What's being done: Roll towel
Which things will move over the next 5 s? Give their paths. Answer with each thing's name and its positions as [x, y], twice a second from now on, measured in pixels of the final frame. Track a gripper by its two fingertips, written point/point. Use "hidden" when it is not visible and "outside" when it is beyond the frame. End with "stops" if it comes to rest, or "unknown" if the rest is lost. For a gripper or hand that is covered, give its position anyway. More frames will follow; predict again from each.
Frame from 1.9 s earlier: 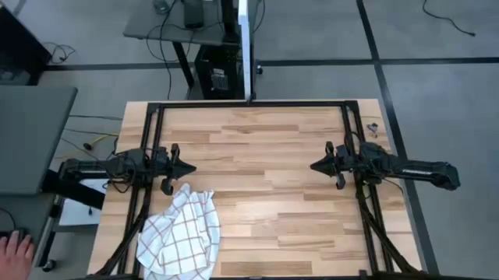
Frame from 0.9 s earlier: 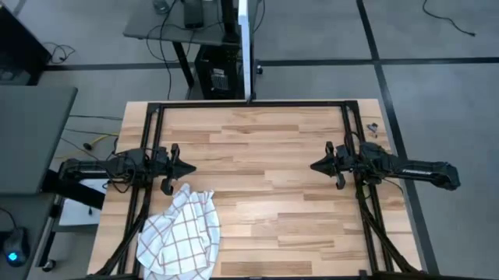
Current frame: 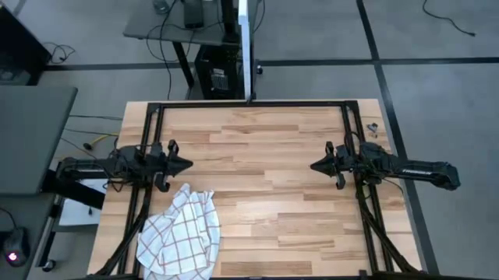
white checked towel: [180, 236] [180, 236] [180, 236] [180, 236] [180, 236] [193, 233] [208, 225] [230, 208] [230, 208] [231, 206] [237, 200]
robot's left gripper: [192, 163]/[192, 163] [207, 172]/[208, 173] [195, 209]/[196, 210] [185, 202]/[193, 208] [186, 203]/[195, 208] [200, 207]/[200, 207] [229, 183]/[229, 183] [227, 161]/[227, 161] [226, 162]/[226, 162] [203, 160]/[203, 160] [203, 154]/[203, 154]
robot's right gripper: [310, 167]/[310, 166] [310, 167]/[310, 166] [310, 167]/[310, 166] [310, 167]/[310, 166] [310, 167]/[310, 166] [310, 167]/[310, 166] [312, 162]/[312, 162] [305, 168]/[305, 168] [266, 178]/[266, 178] [269, 183]/[269, 183] [305, 170]/[305, 170]

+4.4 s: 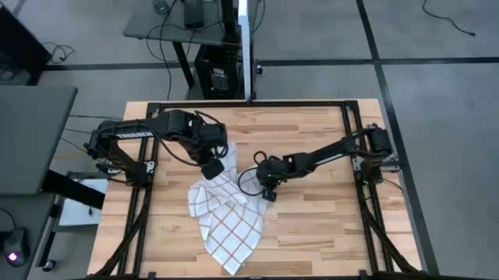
white checked towel: [229, 207] [236, 202] [240, 197] [239, 193] [259, 186] [262, 186] [262, 186] [261, 185] [260, 185] [258, 185] [255, 189]
robot's left gripper: [210, 161]/[210, 161] [203, 155]/[203, 155] [207, 145]/[207, 145] [197, 123]/[197, 123] [193, 127]/[193, 127] [198, 133]/[199, 134] [221, 137]/[225, 146] [229, 149]/[233, 158] [228, 148]/[229, 156] [218, 150]/[218, 150] [200, 156]/[200, 156]
robot's right gripper: [262, 184]/[262, 184] [299, 172]/[299, 172] [279, 164]/[279, 164] [280, 188]/[280, 188] [319, 190]/[319, 190] [307, 193]/[307, 193] [298, 188]/[298, 188] [294, 192]/[296, 188] [297, 196]/[298, 191] [288, 188]/[289, 183] [289, 194]/[291, 188]

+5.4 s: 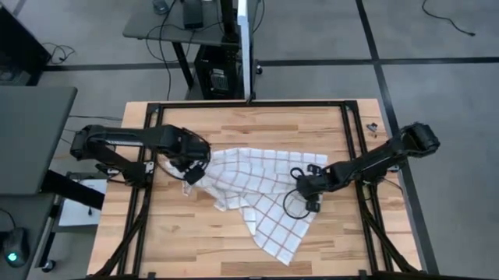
white checked towel: [260, 191] [264, 194] [256, 202] [249, 205] [249, 205] [249, 207] [253, 201] [253, 198] [254, 194] stops
robot's left gripper: [187, 163]/[187, 163] [171, 195]/[171, 195] [175, 228]/[176, 229] [182, 209]/[187, 215] [207, 185]/[211, 190] [204, 182]/[206, 186] [200, 172]/[203, 177] [200, 189]/[203, 194] [215, 216]/[220, 219] [226, 208]/[230, 212] [230, 175]/[233, 180]
robot's right gripper: [306, 196]/[306, 190] [320, 192]/[320, 186] [314, 192]/[315, 187] [310, 196]/[311, 191] [302, 212]/[305, 209] [292, 236]/[295, 232] [320, 232]/[323, 227] [301, 207]/[305, 204] [289, 172]/[292, 169] [280, 148]/[283, 145] [294, 201]/[296, 196]

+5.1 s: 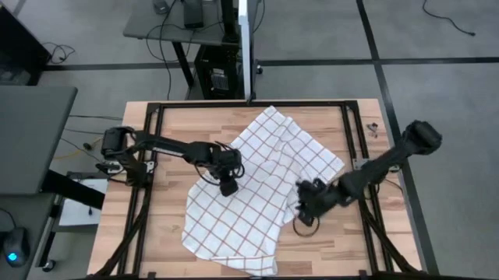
robot's left gripper: [231, 177]/[233, 183] [228, 177]/[230, 183] [221, 172]/[222, 177] [225, 170]/[227, 176] [221, 170]/[222, 176] [212, 186]/[215, 191] [215, 205]/[219, 209] [227, 212]/[231, 216] [221, 173]/[225, 179] [232, 149]/[235, 154] [220, 142]/[224, 146]
robot's right gripper: [295, 207]/[298, 202] [286, 212]/[289, 208] [307, 212]/[310, 207] [280, 240]/[281, 235] [279, 236]/[282, 231] [287, 191]/[292, 187] [282, 174]/[285, 170] [264, 152]/[267, 149] [275, 168]/[277, 164] [283, 217]/[287, 214] [289, 231]/[294, 228]

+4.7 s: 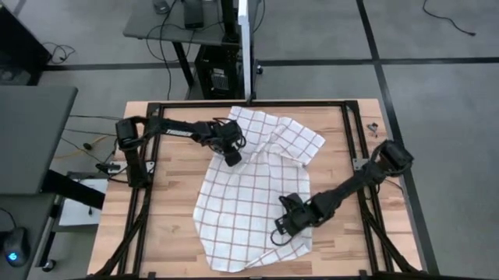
robot's left gripper: [227, 148]/[230, 153] [220, 141]/[224, 146] [217, 157]/[220, 163] [199, 201]/[202, 207] [193, 216]/[197, 221] [198, 214]/[202, 220] [205, 227]/[207, 233] [195, 242]/[198, 246] [191, 240]/[195, 244] [200, 226]/[202, 232] [203, 240]/[204, 246]
robot's right gripper: [285, 224]/[290, 222] [287, 226]/[292, 222] [286, 233]/[288, 227] [289, 244]/[290, 238] [293, 244]/[293, 238] [296, 248]/[296, 241] [284, 232]/[285, 226] [283, 209]/[284, 203] [289, 207]/[290, 201] stops

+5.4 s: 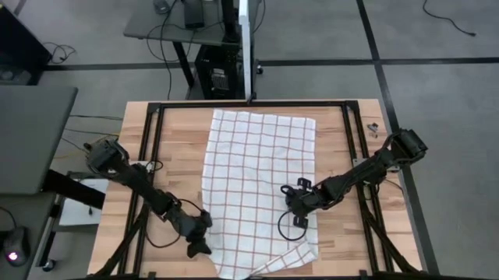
white checked towel: [260, 193] [256, 197] [252, 199] [252, 200] [252, 199] [252, 198] [252, 192] [252, 184] stops
robot's left gripper: [210, 248]/[211, 254] [196, 265]/[196, 265] [191, 261]/[191, 261] [186, 248]/[189, 251] [210, 210]/[213, 212] [215, 175]/[219, 176] [216, 148]/[219, 149] [222, 139]/[225, 142] [229, 162]/[230, 165] [226, 186]/[227, 190] [224, 196]/[226, 200]
robot's right gripper: [288, 209]/[289, 203] [289, 203]/[289, 196] [289, 198]/[290, 192] [290, 204]/[290, 198] [284, 199]/[286, 194] [284, 183]/[288, 180] [287, 158]/[291, 156] [278, 171]/[280, 168] [295, 221]/[295, 217] [311, 232]/[316, 222] [299, 235]/[303, 228]

